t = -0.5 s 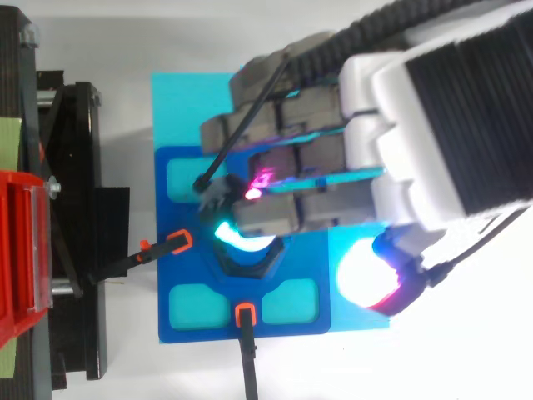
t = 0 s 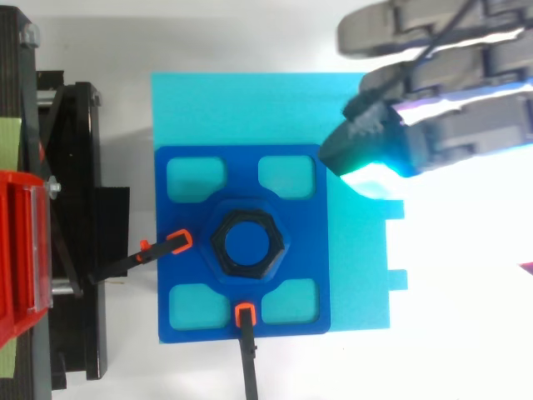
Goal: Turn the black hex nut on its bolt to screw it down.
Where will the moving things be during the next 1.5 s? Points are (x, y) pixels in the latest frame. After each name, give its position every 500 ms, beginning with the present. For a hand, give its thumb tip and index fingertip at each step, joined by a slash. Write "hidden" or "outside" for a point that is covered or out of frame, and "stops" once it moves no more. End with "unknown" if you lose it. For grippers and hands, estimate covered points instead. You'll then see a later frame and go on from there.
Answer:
five-fingered robot hand: (508, 235)/(353, 177) (504, 233)/(360, 180) (508, 252)/(343, 180) (523, 267)/(347, 188)

